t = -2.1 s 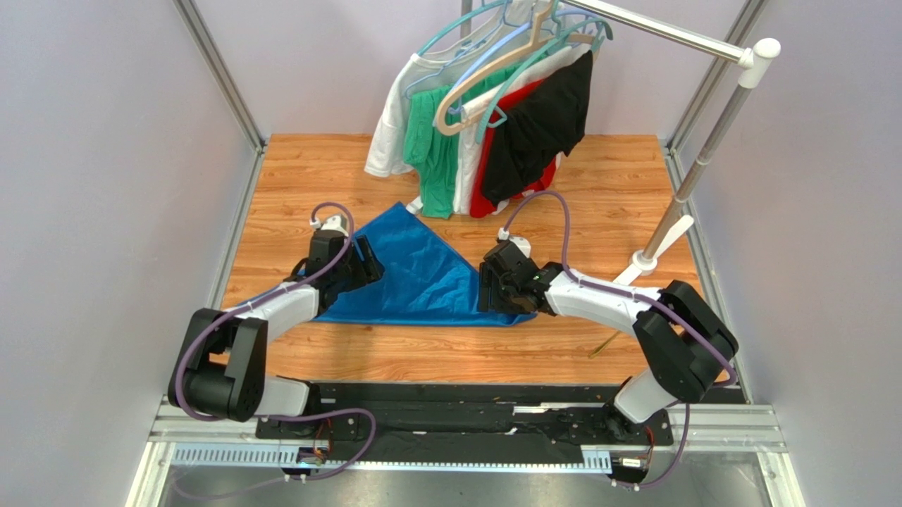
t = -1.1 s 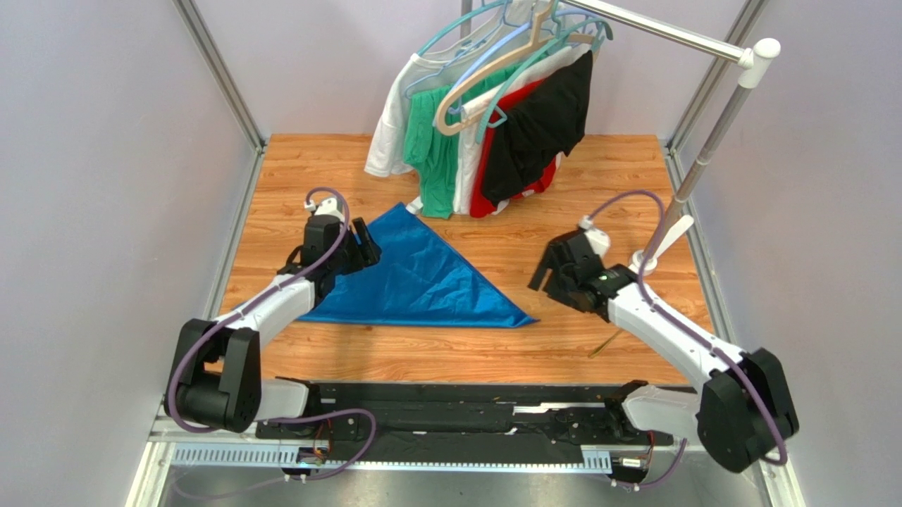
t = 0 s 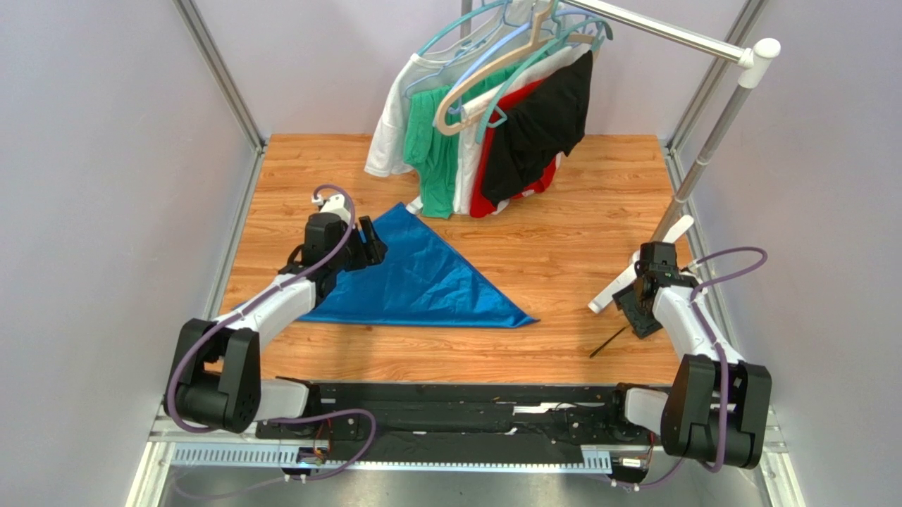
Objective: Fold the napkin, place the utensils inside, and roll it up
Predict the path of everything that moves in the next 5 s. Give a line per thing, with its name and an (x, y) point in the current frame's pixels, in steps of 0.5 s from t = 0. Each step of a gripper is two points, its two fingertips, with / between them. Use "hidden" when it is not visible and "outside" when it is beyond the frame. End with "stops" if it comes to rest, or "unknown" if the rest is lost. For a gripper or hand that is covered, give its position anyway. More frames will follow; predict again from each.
gold spoon: (627, 327) (627, 327) (627, 325) (622, 324) (599, 319) (548, 295) (495, 282) (461, 283) (425, 290) (405, 300) (396, 308)
robot's left gripper: (361, 252)/(385, 247) (369, 263)/(391, 258) (368, 260)/(391, 256) (367, 258)/(390, 254) (366, 256)/(389, 252) (364, 253)/(387, 249) (362, 249)/(386, 245) (355, 258)/(378, 250) (319, 262)/(339, 244) (310, 255)/(329, 237) (308, 257)/(328, 239)
robot's right gripper: (622, 309)/(635, 329) (623, 320)/(629, 331) (627, 322)/(630, 326) (625, 323)/(625, 323) (607, 324)/(607, 325) (553, 284)/(553, 284) (492, 268)/(492, 268) (458, 283)/(458, 283) (420, 287)/(420, 287) (402, 299)/(402, 299) (394, 306)/(394, 306)

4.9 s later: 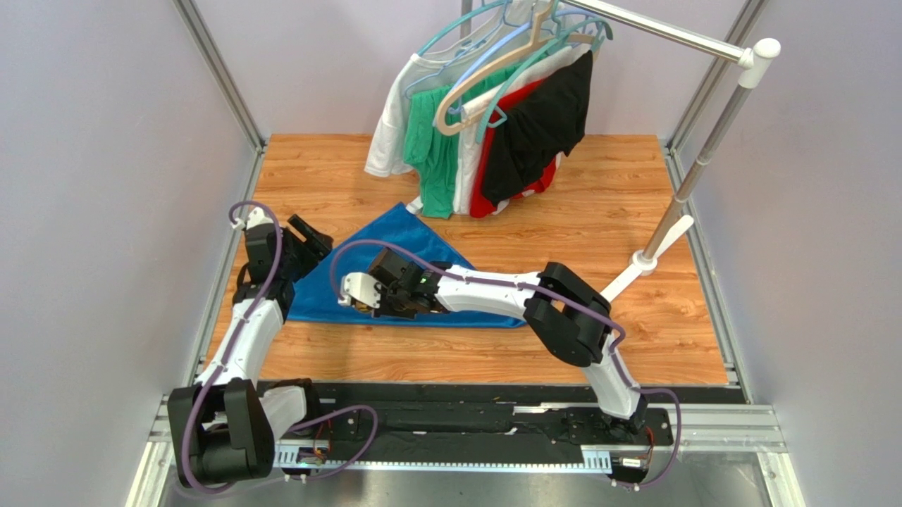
robot's left gripper: (308, 256)/(328, 238) (309, 257)/(328, 239) (309, 259)/(329, 240) (309, 259)/(328, 241) (308, 259)/(328, 241) (321, 269)/(343, 256) (334, 300)/(352, 291) (343, 303)/(353, 298) stops
robot's right gripper: (396, 307)/(396, 307) (392, 302)/(392, 302) (393, 308)/(393, 307) (392, 313)/(392, 310) (402, 313)/(407, 296) (462, 293)/(476, 279) (476, 293)/(492, 282) stops

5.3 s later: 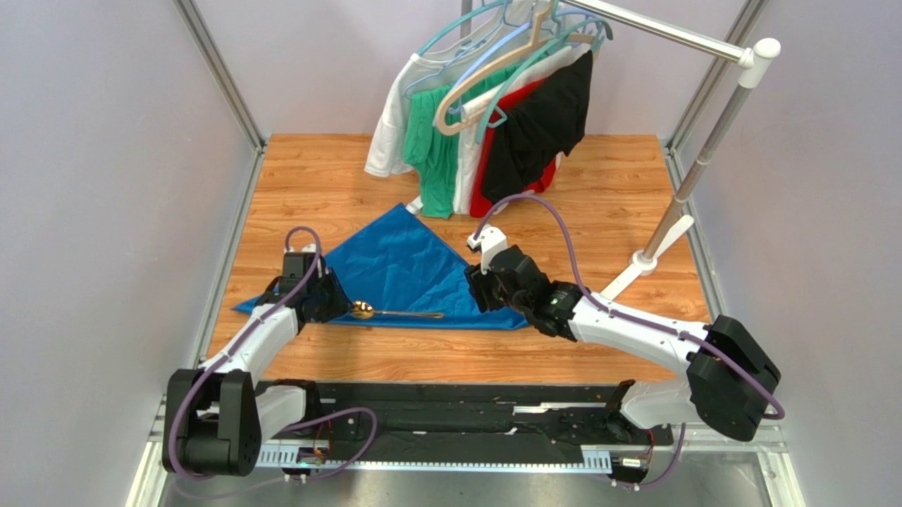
robot's left gripper: (345, 310)/(352, 306) (349, 308)/(351, 307) (350, 306)/(350, 306) (347, 303)/(347, 303) (344, 304)/(344, 304) (339, 306)/(339, 306) (339, 307)/(339, 307) (336, 306)/(341, 303) (314, 291)/(344, 274) (319, 253)/(353, 247) (321, 256)/(356, 251)
robot's right gripper: (471, 291)/(486, 281) (470, 291)/(485, 280) (470, 291)/(485, 280) (470, 294)/(484, 284) (466, 296)/(480, 285) (458, 304)/(472, 293) (453, 308)/(466, 297) (451, 307)/(464, 296) (487, 294)/(505, 291) (527, 316)/(546, 322) (528, 316)/(545, 325)

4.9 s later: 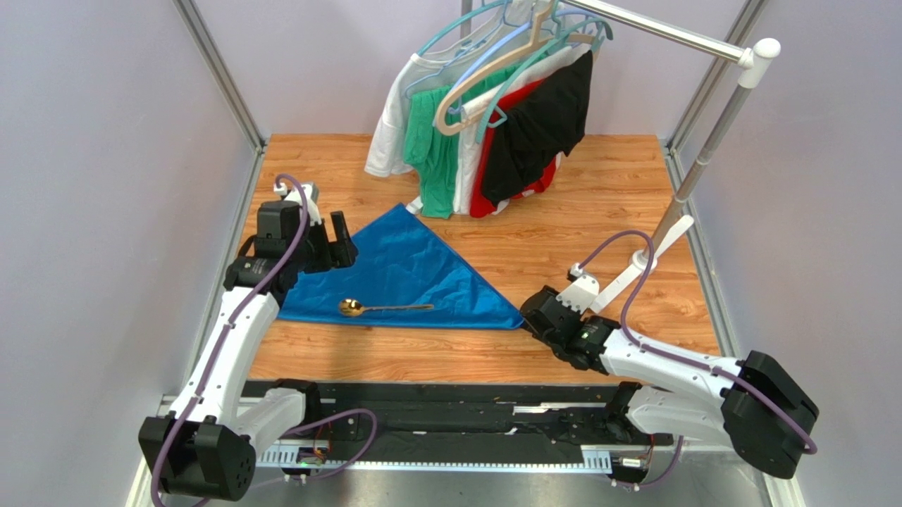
blue napkin: (396, 277) (396, 277) (396, 277) (397, 277) (399, 278) (402, 281) (403, 284) (396, 284) (388, 284) (381, 284) (378, 284)
gold spoon: (385, 308) (385, 308) (385, 308) (386, 308) (390, 308) (397, 311) (404, 315) (404, 315) (404, 315) (404, 315) hidden
robot's right gripper: (529, 316)/(546, 325) (522, 315)/(537, 323) (525, 320)/(536, 326) (527, 320)/(537, 326) (531, 319)/(534, 321) (543, 322)/(543, 322) (537, 313)/(537, 313) (478, 299)/(478, 299) (416, 293)/(416, 293) (369, 305)/(369, 305) (356, 311)/(356, 311)

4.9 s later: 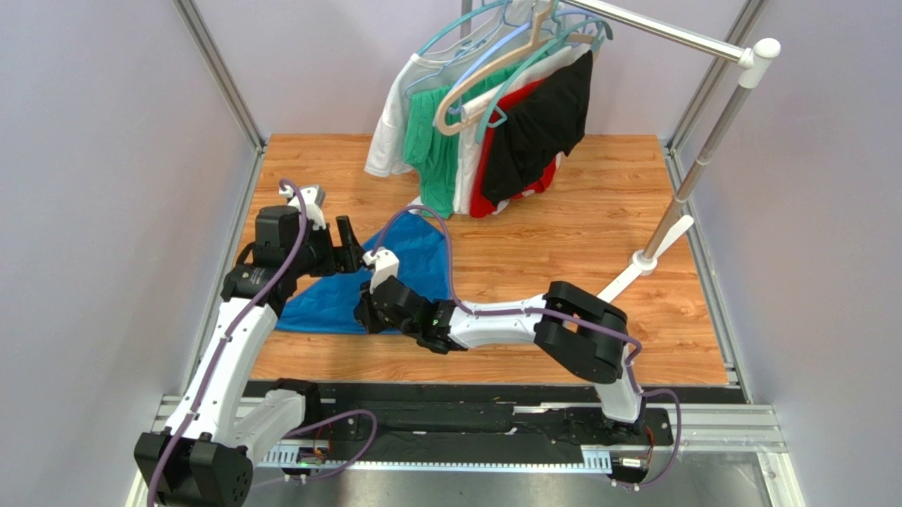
robot's left gripper: (331, 257)/(365, 254) (328, 260)/(362, 256) (328, 260)/(363, 257) (299, 288)/(329, 268) (269, 315)/(290, 282) (257, 344)/(266, 307) (252, 341)/(257, 310) (253, 340)/(255, 322) (253, 341)/(255, 322) (254, 333)/(255, 318) (255, 325)/(255, 325)
robot's right gripper: (357, 311)/(357, 311) (350, 311)/(355, 309) (366, 326)/(381, 318) (436, 268)/(453, 266) (452, 276)/(467, 275) (458, 271)/(472, 271) stops

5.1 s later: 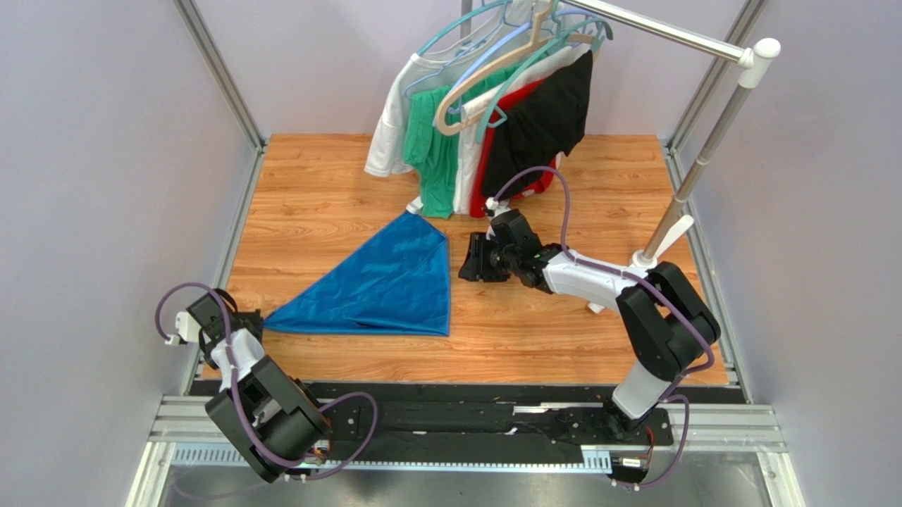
blue napkin: (378, 284) (378, 284) (379, 284) (385, 283) (395, 280) (400, 279) stops
robot's left gripper: (256, 325)/(256, 325) (256, 316)/(256, 316) (267, 290)/(267, 290) (314, 269)/(314, 269) (358, 246)/(358, 246) (393, 264)/(393, 264) (425, 290)/(425, 290) (441, 306)/(441, 306) (440, 318)/(440, 318) (444, 321)/(444, 321) (446, 326)/(446, 326)
robot's right gripper: (461, 274)/(474, 274) (461, 274)/(474, 274) (451, 276)/(464, 275) (427, 291)/(439, 288) (438, 294)/(451, 292) (449, 296)/(462, 294) (464, 294)/(478, 293) stops

